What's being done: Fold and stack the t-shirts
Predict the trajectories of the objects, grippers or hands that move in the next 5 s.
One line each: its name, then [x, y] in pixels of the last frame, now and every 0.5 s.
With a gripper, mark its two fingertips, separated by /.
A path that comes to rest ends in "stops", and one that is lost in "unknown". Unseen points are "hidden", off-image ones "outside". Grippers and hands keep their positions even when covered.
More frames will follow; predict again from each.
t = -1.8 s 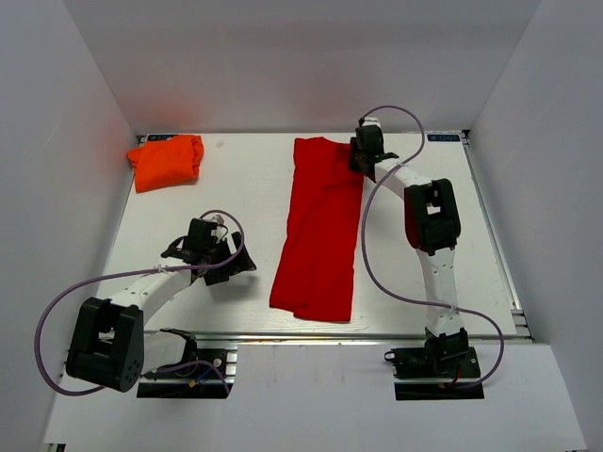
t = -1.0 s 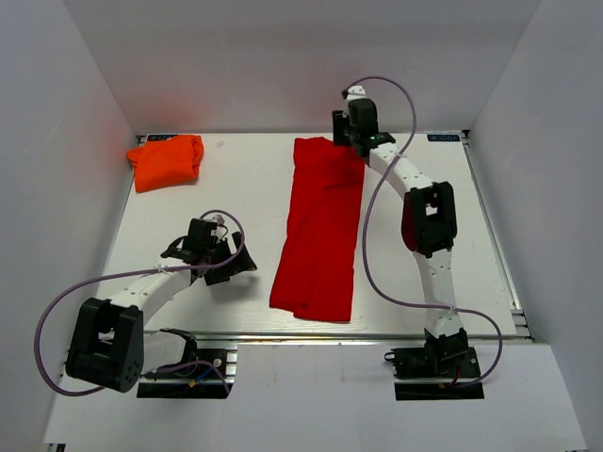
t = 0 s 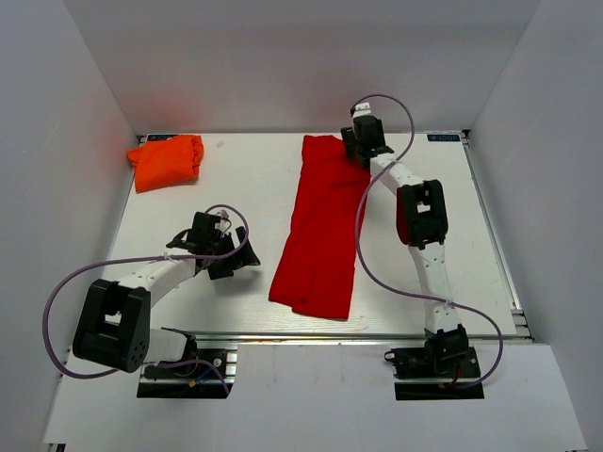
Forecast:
red t-shirt: [325, 228] [325, 228] [325, 228] [326, 229] [326, 232] [325, 226] [326, 212] [325, 207] stops
robot's left gripper: [234, 273]/[259, 262] [239, 268]/[263, 261] [263, 291]/[288, 292] [280, 294]/[286, 294] [282, 316]/[282, 316] [303, 271]/[303, 271] [300, 224]/[300, 224] [300, 213]/[300, 213] [282, 196]/[307, 189] [259, 222]/[285, 214] [240, 267]/[266, 260]
robot's right gripper: [355, 148]/[377, 144] [351, 153]/[377, 149] [345, 297]/[368, 296] [336, 310]/[345, 311] [348, 321]/[348, 321] [350, 277]/[350, 277] [361, 237]/[361, 237] [359, 218]/[359, 218] [350, 193]/[359, 199] [336, 203]/[357, 207] [313, 237]/[334, 236]

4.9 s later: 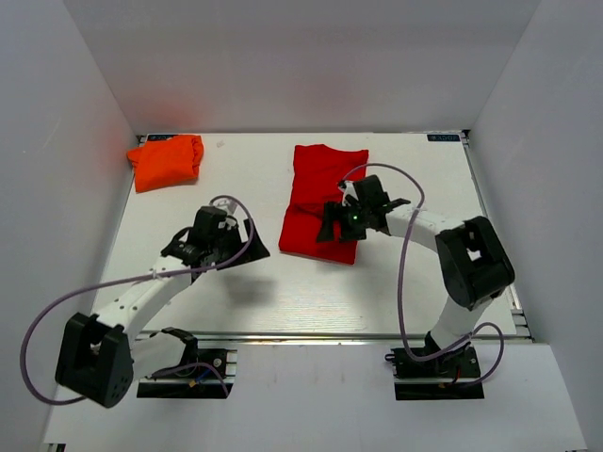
red t-shirt: [324, 205] [324, 205] [324, 205] [324, 205] [323, 215] [319, 240] [314, 245] [312, 236] [311, 234] stops
robot's left gripper: [243, 260]/[269, 253] [238, 270]/[264, 263] [246, 267]/[272, 262] [267, 247]/[290, 246] [290, 246]/[290, 246] [284, 302]/[284, 302] [286, 282]/[286, 282] [277, 233]/[277, 233] [277, 213]/[277, 213] [258, 193]/[283, 180] [271, 216]/[297, 211]
robot's right gripper: [317, 239]/[338, 239] [305, 201]/[327, 200] [325, 207]/[350, 208] [343, 253]/[367, 257] [345, 260]/[347, 260] [359, 294]/[359, 294] [359, 274]/[359, 274] [351, 234]/[351, 234] [349, 218]/[349, 218] [329, 186]/[347, 195] [335, 219]/[354, 222]

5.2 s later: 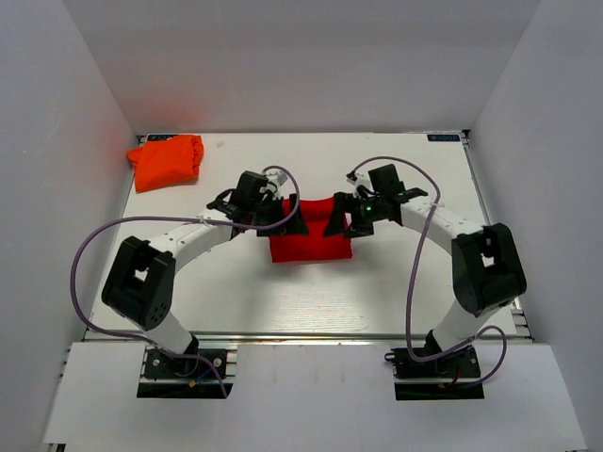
red t-shirt: [308, 231] [308, 228] [308, 228] [308, 228] [307, 225] [307, 224] [307, 223] [312, 221] [294, 213] [246, 157] [208, 151]
robot's left gripper: [283, 233]/[307, 232] [267, 243]/[291, 244] [266, 237]/[293, 236] [281, 211]/[306, 210] [276, 218]/[301, 215] [269, 184]/[296, 181] [261, 241]/[288, 232] [287, 228]/[288, 228] [270, 202]/[270, 202] [234, 141]/[235, 141] [192, 132]/[193, 133]
robot's right gripper: [323, 235]/[342, 236] [295, 190]/[313, 193] [308, 192]/[328, 193] [311, 193]/[331, 193] [310, 196]/[327, 203] [323, 176]/[344, 178] [359, 213]/[385, 216] [370, 224]/[397, 228] [383, 233]/[412, 237] [386, 235]/[415, 241] [382, 232]/[412, 237]

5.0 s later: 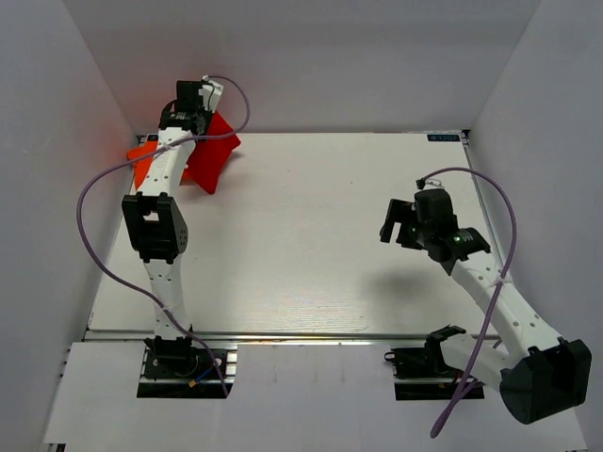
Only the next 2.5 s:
red t-shirt: [206, 151] [172, 143] [167, 155] stops
robot's left gripper: [192, 132]/[193, 133] [150, 125]/[151, 125] [130, 142]/[158, 142] [131, 139]/[160, 136] [214, 198]/[244, 193] [259, 260]/[290, 262]
robot's right gripper: [382, 232]/[412, 237] [375, 233]/[403, 238] [369, 227]/[397, 232] [370, 222]/[398, 226] [376, 239]/[404, 243] [381, 262]/[408, 266]

